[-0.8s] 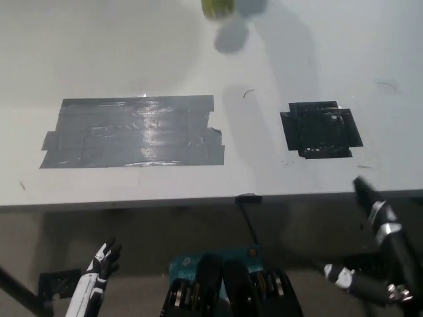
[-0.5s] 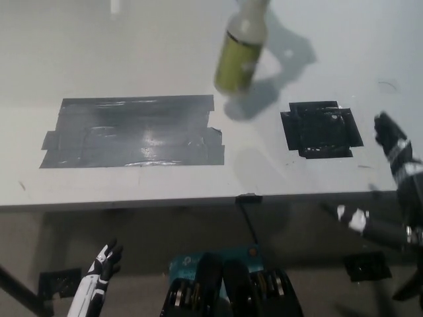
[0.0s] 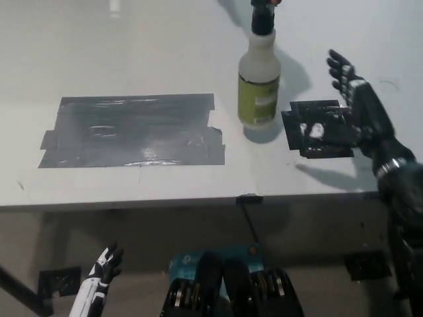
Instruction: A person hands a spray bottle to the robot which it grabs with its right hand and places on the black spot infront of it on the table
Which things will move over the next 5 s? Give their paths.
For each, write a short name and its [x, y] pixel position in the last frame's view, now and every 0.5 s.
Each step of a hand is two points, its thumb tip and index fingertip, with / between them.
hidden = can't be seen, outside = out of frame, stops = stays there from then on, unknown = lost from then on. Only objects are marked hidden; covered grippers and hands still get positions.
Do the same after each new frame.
spray bottle with green label: [260, 73] [257, 75] [252, 78] [248, 76] [271, 59] [321, 43] [342, 68] [330, 96] [319, 90] [317, 95] [314, 97]
left robot hand: [111, 258]/[116, 242] [111, 256]/[115, 240] [110, 253]/[114, 237] [109, 248]/[114, 232] [108, 243]/[113, 227] [105, 240]/[110, 224] [103, 236]/[108, 220] stops
right robot hand: [290, 125]/[330, 51] [250, 115]/[294, 57] [223, 106]/[268, 61] [220, 92]/[261, 59] [243, 67]/[280, 48] [292, 48]/[333, 32] [312, 76]/[351, 58] [299, 108]/[339, 86] [296, 126]/[330, 81] [299, 144]/[332, 96] [344, 159]/[373, 99]
human hand: [258, 1]/[274, 4] [257, 4]/[276, 10] [253, 11]/[273, 19] [255, 10]/[275, 20] outside outside outside outside outside outside outside

